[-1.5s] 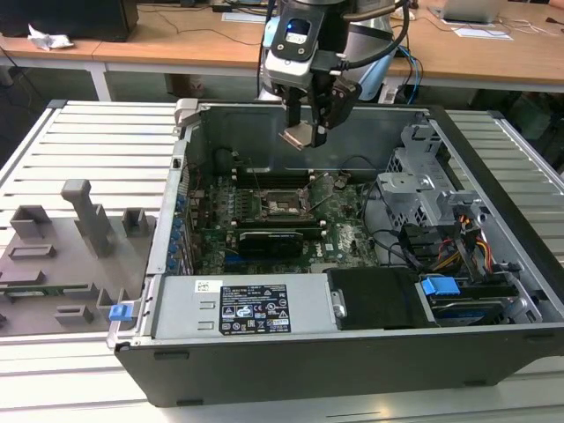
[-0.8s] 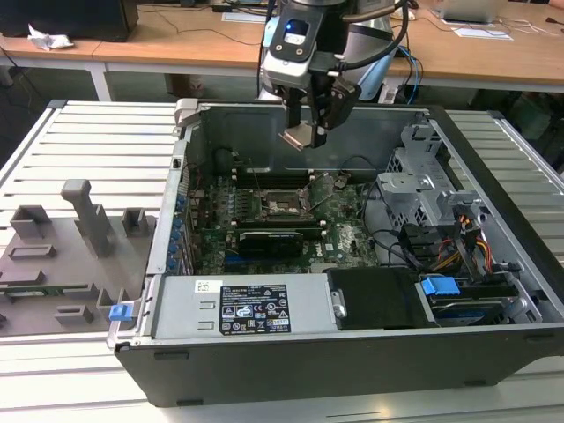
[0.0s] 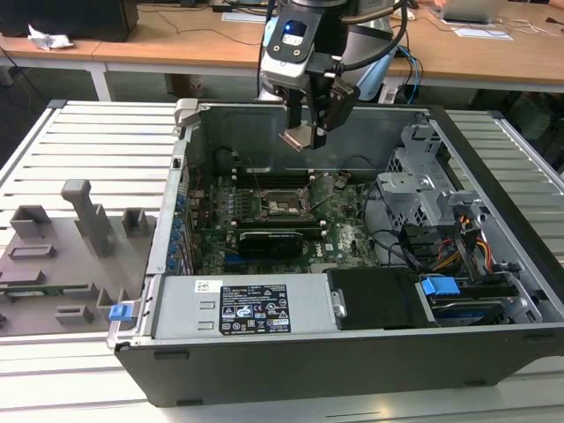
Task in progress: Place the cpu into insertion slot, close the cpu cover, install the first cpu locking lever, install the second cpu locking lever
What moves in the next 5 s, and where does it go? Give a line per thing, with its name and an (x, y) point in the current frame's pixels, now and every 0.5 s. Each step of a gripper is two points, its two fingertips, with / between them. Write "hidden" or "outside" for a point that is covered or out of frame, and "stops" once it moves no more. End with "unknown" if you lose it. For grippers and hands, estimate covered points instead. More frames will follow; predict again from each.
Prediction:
gripper: (316, 147)/(295, 131) (316, 147)/(296, 131) (316, 148)/(296, 131) (315, 149)/(297, 132) (314, 151)/(298, 133) (314, 152)/(299, 134) (314, 152)/(299, 135) (314, 154)/(299, 136) (313, 155)/(299, 137) (313, 157)/(300, 139) (311, 159)/(301, 141)

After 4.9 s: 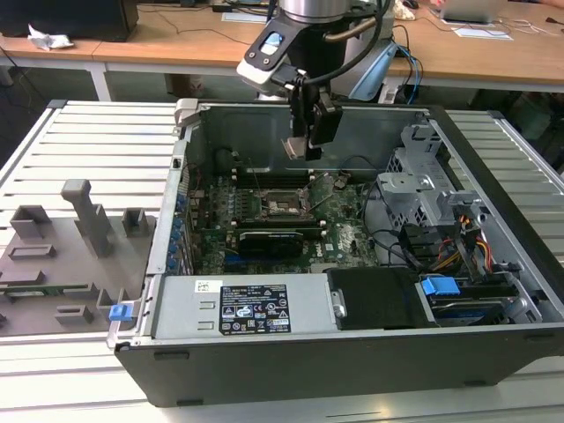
silver CPU chip: (300, 147) (299, 150) (299, 152) (298, 155) (298, 158) (298, 160) (297, 161) (297, 163) (295, 167) (294, 171) (292, 175)
gripper: (312, 159)/(301, 140) (311, 160)/(301, 142) (311, 163)/(300, 144) (310, 165)/(300, 147) (309, 170)/(300, 151) (308, 172)/(301, 153) (307, 174)/(300, 155) (306, 176)/(301, 157) (304, 179)/(300, 160) (302, 185)/(297, 166) (301, 188)/(296, 169)

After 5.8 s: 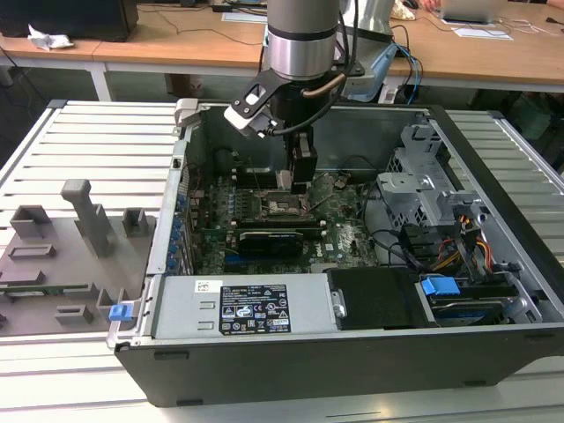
silver CPU chip: (290, 180) (290, 181) (290, 183) (289, 185) (289, 186) (288, 187) (288, 188) (287, 190) stops
gripper: (299, 193)/(295, 174) (298, 194)/(294, 175) (298, 196)/(294, 177) (297, 198)/(293, 179) (297, 199)/(293, 180) (297, 201)/(293, 182) (297, 202)/(292, 183) (296, 203)/(292, 184) stops

